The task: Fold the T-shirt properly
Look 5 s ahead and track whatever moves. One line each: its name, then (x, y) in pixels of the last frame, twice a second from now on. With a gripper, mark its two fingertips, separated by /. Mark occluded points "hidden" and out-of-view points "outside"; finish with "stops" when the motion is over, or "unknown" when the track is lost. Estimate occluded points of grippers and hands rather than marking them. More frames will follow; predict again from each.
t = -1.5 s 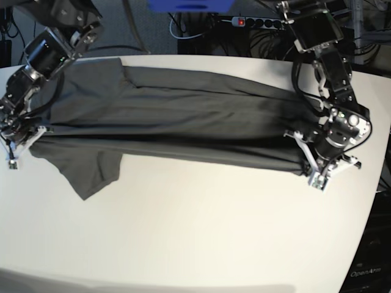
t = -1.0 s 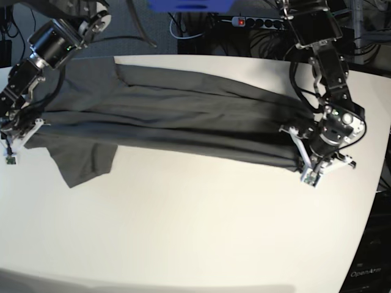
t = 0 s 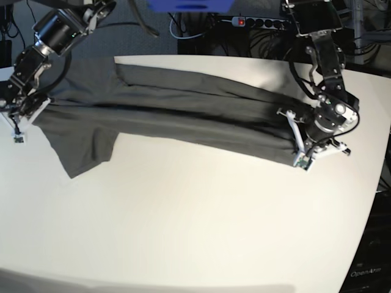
robot's left gripper: (303, 152)/(301, 151) (304, 149)/(302, 147) (313, 163)/(294, 149) (317, 182)/(296, 168) (329, 188)/(307, 176) (324, 187)/(301, 176) (326, 186)/(303, 175) (324, 186)/(301, 175) stops
robot's right gripper: (29, 108)/(28, 108) (31, 108)/(30, 108) (34, 105)/(19, 105) (13, 109)/outside (5, 129)/outside (54, 171)/(38, 172) (63, 172)/(48, 169) (68, 173)/(53, 169) (69, 168)/(55, 164) (70, 152)/(54, 151) (64, 152)/(62, 152)

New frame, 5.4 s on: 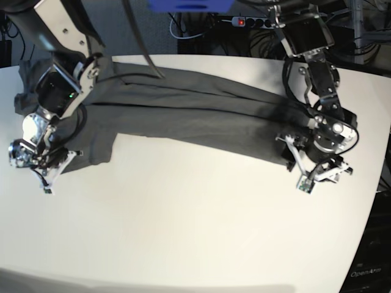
dark grey T-shirt: (148, 111) (150, 110) (152, 109) (152, 108) (154, 106) stops
robot's left gripper: (313, 180)/(292, 169) (311, 181)/(289, 170) (304, 183)/(283, 172) (303, 184)/(282, 172) (296, 181)/(276, 169) (284, 177)/(264, 165) (281, 179)/(261, 167) (273, 164)/(250, 154) (299, 163)/(274, 153) (296, 147)/(272, 136) (285, 143)/(262, 133)
robot's right gripper: (65, 154)/(63, 154) (52, 145)/(51, 145) (41, 133)/(40, 133) (47, 118)/(45, 119) (44, 89)/(43, 89) (49, 78)/(44, 79) (45, 84)/(17, 90) (55, 96)/(26, 105) (49, 90)/(19, 91) (51, 84)/(21, 84) (53, 91)/(40, 92)

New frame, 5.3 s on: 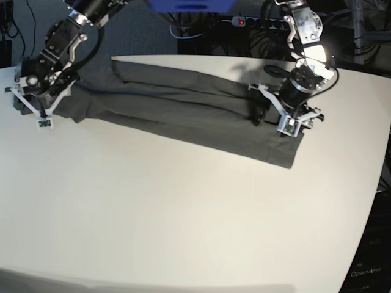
dark grey T-shirt: (155, 107) (153, 116) (150, 127) (145, 138) (146, 145) stops
robot's left gripper: (280, 135)/(258, 125) (280, 129)/(259, 120) (257, 143)/(236, 132) (252, 151)/(231, 143) (262, 157)/(240, 149) (279, 156)/(256, 149) (296, 166)/(270, 162) (333, 147)/(309, 146) (335, 142)/(312, 141) (314, 141)/(292, 138) (335, 137)/(315, 136)
robot's right gripper: (57, 90)/(38, 91) (59, 94)/(41, 93) (52, 114)/(35, 113) (47, 137)/(30, 136) (46, 146)/(30, 145) (34, 151)/(16, 150) (35, 158)/(19, 157) (55, 159)/(35, 157) (60, 153)/(42, 150) (61, 149)/(44, 146) (62, 146)/(44, 144)

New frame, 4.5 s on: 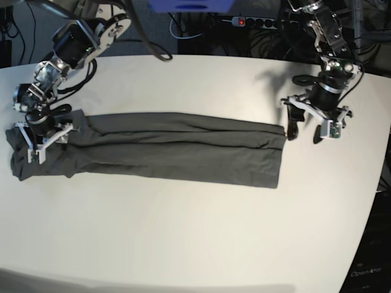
dark grey T-shirt: (147, 148) (147, 148) (147, 148) (147, 148) (147, 148) (147, 148) (147, 148) (146, 148) (143, 148) (141, 148) (126, 147)
robot's left gripper: (314, 141)/(292, 138) (335, 137)/(315, 136) (345, 143)/(322, 144) (329, 142)/(309, 145) (308, 151)/(291, 155) (290, 157)/(273, 160) (280, 160)/(262, 162) (270, 162)/(252, 164) (260, 157)/(256, 157) (248, 159)/(245, 158) (220, 168)/(216, 167)
robot's right gripper: (61, 149)/(44, 146) (62, 146)/(44, 144) (59, 145)/(41, 143) (60, 145)/(42, 143) (59, 145)/(42, 143) (58, 145)/(40, 143) (58, 143)/(40, 141) (58, 143)/(40, 141) (54, 143)/(36, 141) stops

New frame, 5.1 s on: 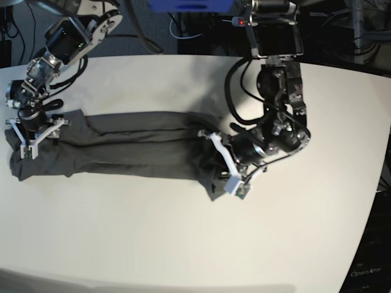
dark grey T-shirt: (122, 147) (111, 147) (105, 147) (104, 146) stops
robot's left gripper: (208, 168)/(204, 166) (170, 165)/(166, 162) (151, 163)/(148, 161) (143, 159)/(140, 157) (132, 168)/(114, 150) (168, 185)/(149, 168) (167, 181)/(149, 166) (159, 166)/(157, 164) (171, 161)/(169, 160) (178, 183)/(176, 182) (179, 180)/(177, 179)

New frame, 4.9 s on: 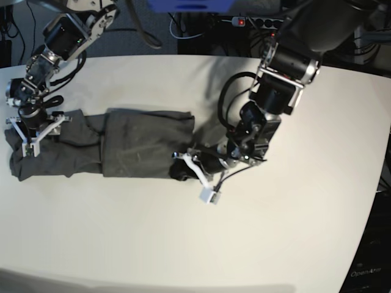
dark grey T-shirt: (101, 145) (101, 145) (101, 145) (101, 145) (101, 145) (109, 147) (116, 148) (121, 149) stops
robot's left gripper: (177, 178)/(175, 178) (164, 195)/(161, 193) (168, 163)/(166, 161) (166, 163)/(164, 161) (167, 174)/(165, 173) (190, 169)/(187, 168) (199, 170)/(197, 169) (206, 171)/(204, 170) stops
robot's right gripper: (54, 141)/(36, 140) (54, 140)/(36, 139) (54, 141)/(36, 139) (53, 140)/(36, 139) (39, 148)/(21, 146) (0, 138)/outside (18, 123)/(4, 114) (16, 125)/(1, 114) (24, 143)/(7, 136) (24, 132)/(9, 123) (26, 138)/(13, 129)

